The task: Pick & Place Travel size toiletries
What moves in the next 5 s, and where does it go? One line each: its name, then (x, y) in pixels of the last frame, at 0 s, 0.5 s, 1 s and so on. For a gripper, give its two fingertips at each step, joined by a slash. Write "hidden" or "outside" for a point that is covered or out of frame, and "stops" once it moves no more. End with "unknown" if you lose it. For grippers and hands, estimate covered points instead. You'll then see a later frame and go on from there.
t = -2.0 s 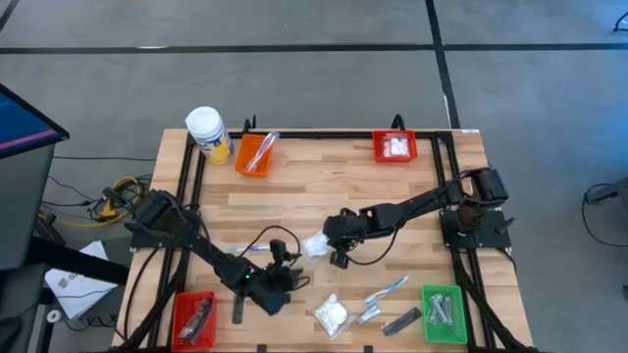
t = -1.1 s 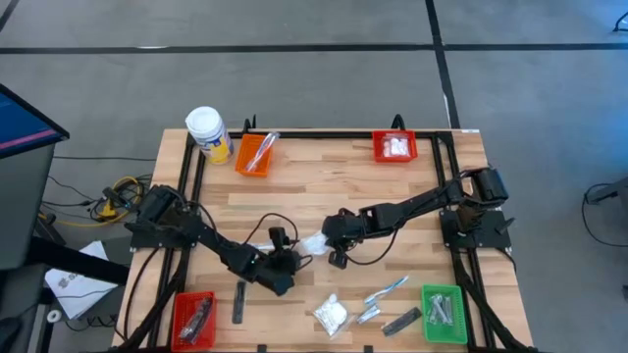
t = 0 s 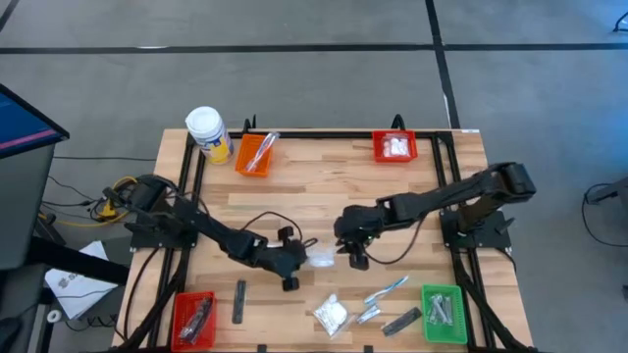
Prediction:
white plastic toiletry packet: (319, 256) (323, 255) (323, 251) (321, 253) (327, 245) (345, 215) (370, 185) (374, 189) (356, 204) (341, 208) (334, 208)
robot's left gripper: (309, 259)/(309, 259) (311, 256)/(311, 256) (313, 249)/(313, 249) (312, 255)/(312, 255) (310, 257)/(311, 263) (303, 251)/(306, 264) (318, 223)/(322, 236) (329, 201)/(328, 216) (330, 196)/(332, 218) (330, 196)/(333, 220) (331, 213)/(332, 215)
robot's right gripper: (337, 254)/(337, 248) (323, 264)/(323, 247) (314, 261)/(315, 243) (320, 252)/(321, 247) (325, 247)/(325, 246) (354, 200)/(354, 200) (375, 183)/(375, 183) (385, 190)/(385, 190) (362, 199)/(361, 198) (340, 211)/(340, 211) (341, 211)/(341, 206)

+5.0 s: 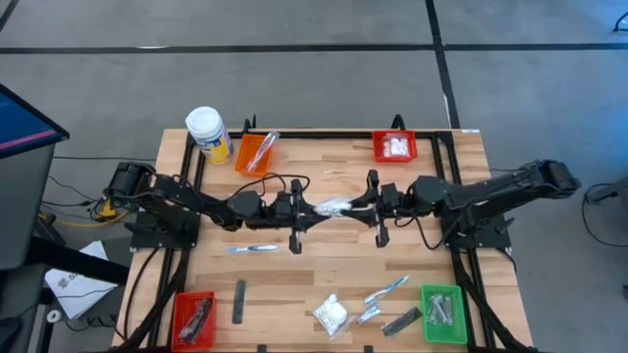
white plastic toiletry packet: (334, 208) (337, 217) (343, 227) (348, 225) (349, 220) (350, 216) (350, 217) (350, 215) (352, 209) (353, 205) (355, 201)
robot's left gripper: (331, 213)/(332, 215) (336, 218)/(336, 218) (335, 230)/(335, 231) (341, 230)/(341, 230) (342, 226)/(342, 226) (343, 220)/(343, 220) (344, 220)/(344, 220) (344, 219)/(344, 221) (344, 217)/(344, 220) (344, 209)/(344, 215) (341, 199)/(345, 218)
robot's right gripper: (341, 211)/(341, 206) (363, 217)/(360, 196) (361, 222)/(358, 201) (358, 223)/(357, 203) (356, 225)/(355, 205) (355, 227)/(354, 208) (354, 222)/(354, 210) (354, 215)/(354, 211) (354, 203)/(354, 203) (360, 195)/(360, 195) (361, 195)/(361, 195)

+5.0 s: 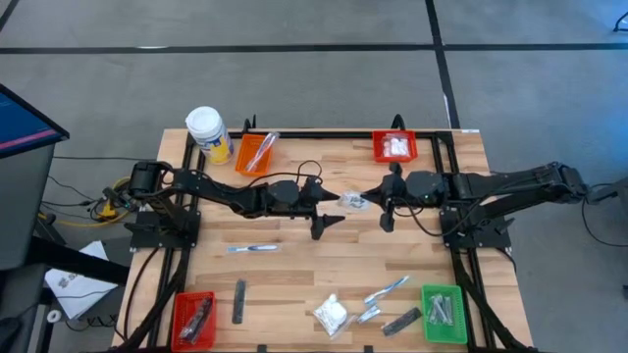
white plastic toiletry packet: (355, 201) (380, 168) (383, 160) (387, 151) (391, 143) stops
robot's right gripper: (361, 195)/(361, 195) (383, 163)/(383, 163) (396, 145)/(396, 145) (392, 133)/(392, 133) (392, 137)/(392, 137) (389, 145)/(389, 145) (392, 138)/(394, 137) (391, 137)/(397, 133) (391, 139)/(391, 138) (391, 146)/(391, 146) (390, 139)/(390, 139)

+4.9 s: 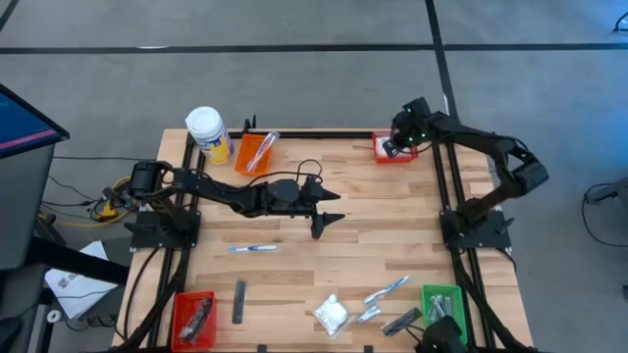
robot's left gripper: (341, 198)/(345, 215) (341, 198)/(345, 215) (341, 198)/(345, 215) (341, 202)/(344, 220) (341, 210)/(343, 228) (334, 260)/(331, 282) (301, 255)/(303, 275) (267, 238)/(271, 257) (251, 238)/(256, 256) (247, 238)/(252, 254) (250, 245)/(251, 248)
robot's right gripper: (390, 142)/(390, 142) (387, 130)/(387, 130) (378, 158)/(378, 158) (366, 191)/(366, 191) (385, 206)/(385, 206) (400, 218)/(400, 218) stops

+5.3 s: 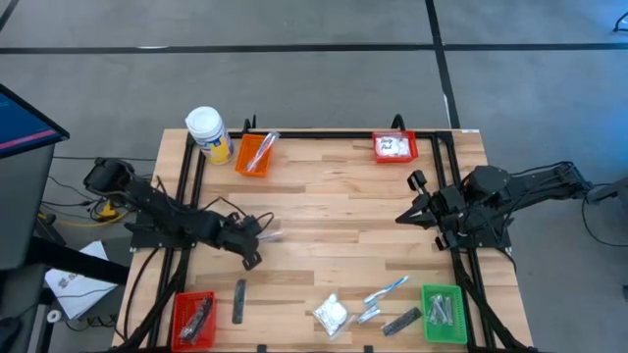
wrapped toothbrush: (258, 238) (267, 208) (264, 174) (258, 148) (259, 141) (261, 143) (258, 141) (255, 141) (253, 142) (249, 144) (247, 146)
robot's left gripper: (257, 242)/(257, 243) (271, 213)/(272, 214) (266, 176)/(267, 176) (254, 146)/(255, 147) (259, 151)/(259, 151) (260, 149)/(261, 150) (258, 147)/(258, 147) (256, 146)/(256, 146) (251, 148)/(252, 148) (246, 151)/(246, 151) (246, 152)/(247, 152)
robot's right gripper: (396, 221)/(396, 221) (396, 221)/(396, 221) (396, 221)/(396, 221) (396, 221)/(396, 221) (396, 221)/(396, 221) (392, 219)/(392, 219) (384, 214)/(384, 214) stops

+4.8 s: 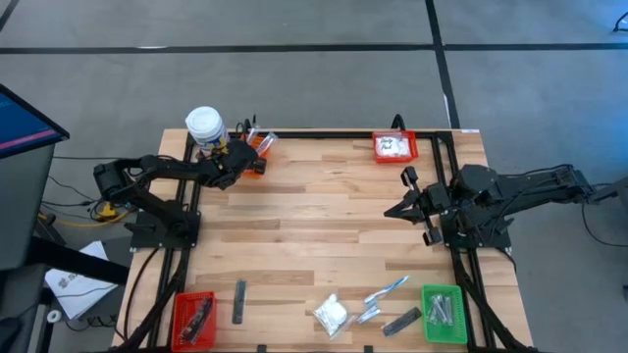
robot's left gripper: (245, 152)/(246, 152) (245, 152)/(248, 153) (245, 152)/(248, 153) (242, 152)/(250, 154) (243, 151)/(251, 153) (242, 151)/(253, 154) (245, 144)/(256, 147) (256, 152)/(266, 157) (269, 167)/(274, 171) (265, 180)/(265, 180) (258, 184)/(258, 184)

